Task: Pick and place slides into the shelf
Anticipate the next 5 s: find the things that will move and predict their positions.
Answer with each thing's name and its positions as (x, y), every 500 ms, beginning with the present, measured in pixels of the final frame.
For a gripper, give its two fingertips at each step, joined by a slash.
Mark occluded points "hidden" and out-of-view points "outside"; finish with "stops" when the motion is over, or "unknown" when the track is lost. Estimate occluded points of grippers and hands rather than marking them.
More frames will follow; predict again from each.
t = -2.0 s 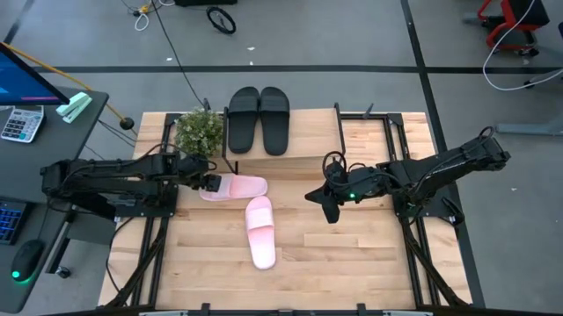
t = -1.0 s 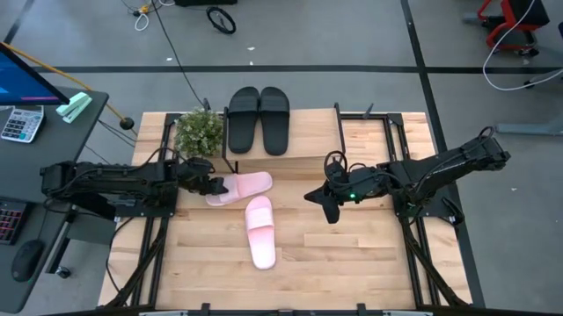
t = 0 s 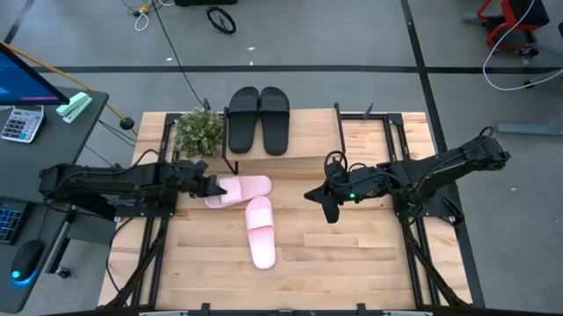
pink slide: (238, 190) (246, 181) (255, 172) (263, 162) (279, 147) (298, 141) (310, 140) (311, 139) (308, 141) (305, 143) (302, 145)
robot's left gripper: (226, 193)/(227, 193) (225, 187)/(226, 187) (229, 181)/(229, 180) (250, 167)/(250, 167) (274, 152)/(274, 151) (304, 157)/(304, 157) (311, 147)/(311, 147) (316, 147)/(316, 147) (311, 149)/(312, 148) (310, 154)/(310, 154) (307, 155)/(307, 155)
robot's right gripper: (304, 196)/(304, 196) (305, 197)/(305, 196) (307, 193)/(307, 192) (329, 189)/(329, 189) (342, 191)/(342, 191) (352, 176)/(352, 176) (357, 173)/(357, 173) stops

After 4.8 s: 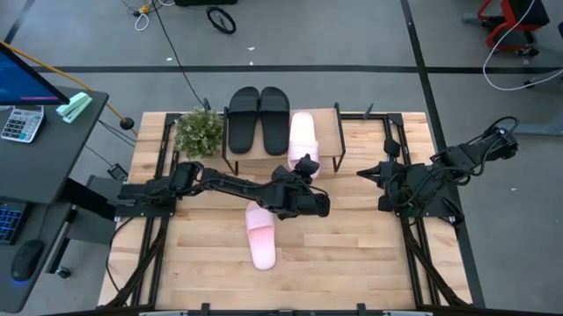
robot's left gripper: (308, 155)/(308, 155) (306, 154)/(306, 154) (304, 152)/(304, 151) (304, 152)/(305, 151) (304, 151)/(305, 151) (303, 150)/(304, 149) (303, 151)/(306, 148) (304, 151)/(307, 145) (306, 149)/(308, 143) (305, 147)/(308, 140) (305, 144)/(307, 137)

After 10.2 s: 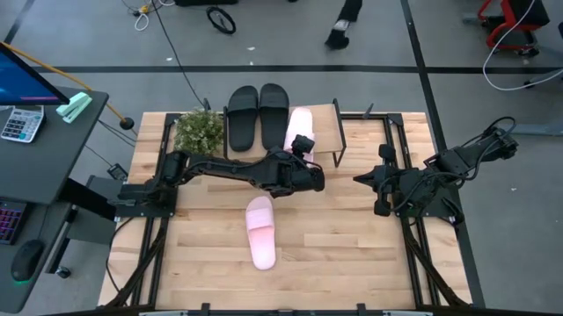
robot's left gripper: (300, 144)/(305, 135) (299, 141)/(303, 132) (299, 142)/(305, 133) (302, 146)/(308, 134) (306, 149)/(309, 139) (305, 145)/(309, 136) (308, 139)/(309, 137) (306, 137)/(308, 132) (308, 142)/(312, 133) (311, 146)/(315, 136) (313, 151)/(318, 141)

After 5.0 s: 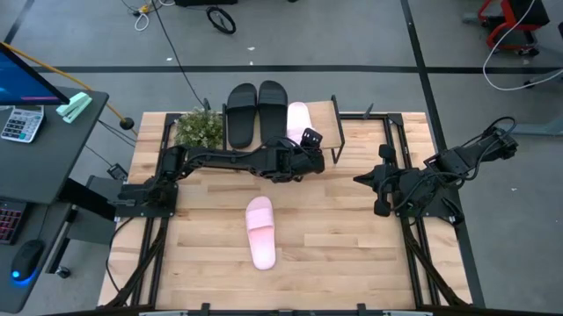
robot's left gripper: (313, 151)/(318, 141) (300, 168)/(306, 161) (284, 187)/(291, 182) (280, 200)/(286, 198) (262, 213)/(271, 214) (251, 223)/(260, 234) (252, 228)/(258, 239) (249, 226)/(255, 234) (251, 219)/(256, 227) (257, 212)/(260, 216) (259, 213)/(259, 213)
robot's right gripper: (354, 179)/(354, 179) (354, 180)/(354, 180) (354, 189)/(354, 189) (339, 207)/(339, 207) (314, 214)/(314, 214) (311, 210)/(311, 210) stops

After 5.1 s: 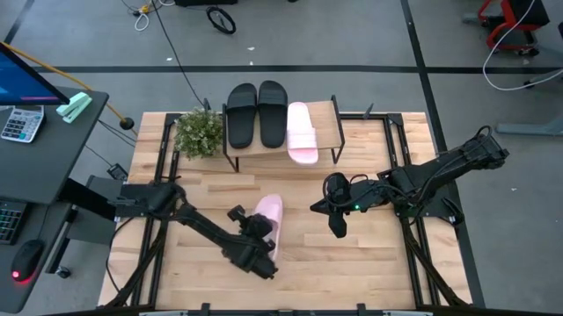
pink slide: (267, 229) (261, 232) (252, 224) (263, 241) (282, 242) (285, 231) (288, 221) (290, 214) (293, 209) (304, 185) (315, 140)
robot's left gripper: (259, 215)/(259, 216) (254, 213)/(255, 213) (245, 201)/(245, 202) (260, 221)/(261, 222) (287, 210)/(287, 211) (297, 185)/(297, 186) (297, 187)/(297, 188) (296, 191)/(296, 192) (297, 186)/(296, 190) (278, 168)/(277, 180) (259, 139)/(262, 150)
robot's right gripper: (310, 209)/(310, 208) (310, 209)/(310, 209) (313, 203)/(313, 203) (320, 198)/(320, 198) (347, 194)/(347, 194) (361, 197)/(358, 192) (348, 193)/(341, 172) (334, 201)/(329, 189) (334, 198)/(332, 194) (344, 190)/(343, 187) (351, 150)/(351, 146)

